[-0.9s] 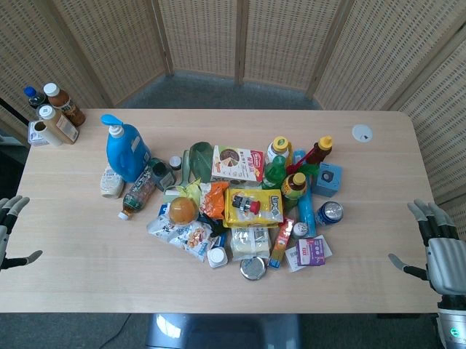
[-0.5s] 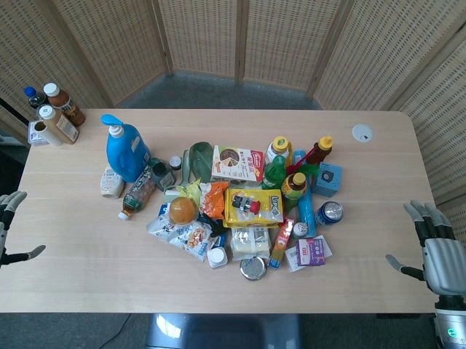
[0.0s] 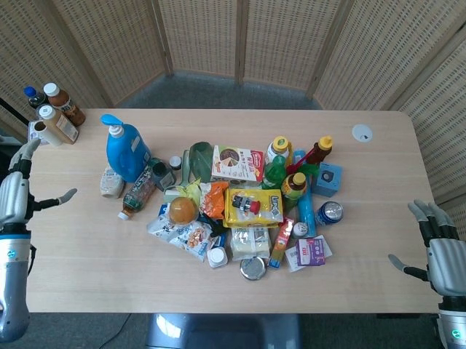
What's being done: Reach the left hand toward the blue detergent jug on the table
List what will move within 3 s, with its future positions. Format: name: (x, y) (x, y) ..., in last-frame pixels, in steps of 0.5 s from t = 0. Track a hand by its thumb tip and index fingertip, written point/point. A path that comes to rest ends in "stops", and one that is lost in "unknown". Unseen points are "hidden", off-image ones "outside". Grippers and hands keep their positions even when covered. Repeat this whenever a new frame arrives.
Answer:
blue detergent jug: (127, 151) (127, 151) (127, 151) (127, 151) (124, 155) (103, 151) (76, 135)
left robot hand: (76, 190)/(39, 140) (90, 165)/(47, 122) (111, 154)/(71, 112) (128, 143)/(88, 106) (121, 142)/(113, 122) (105, 114)/(85, 117) (71, 86)/(48, 91)

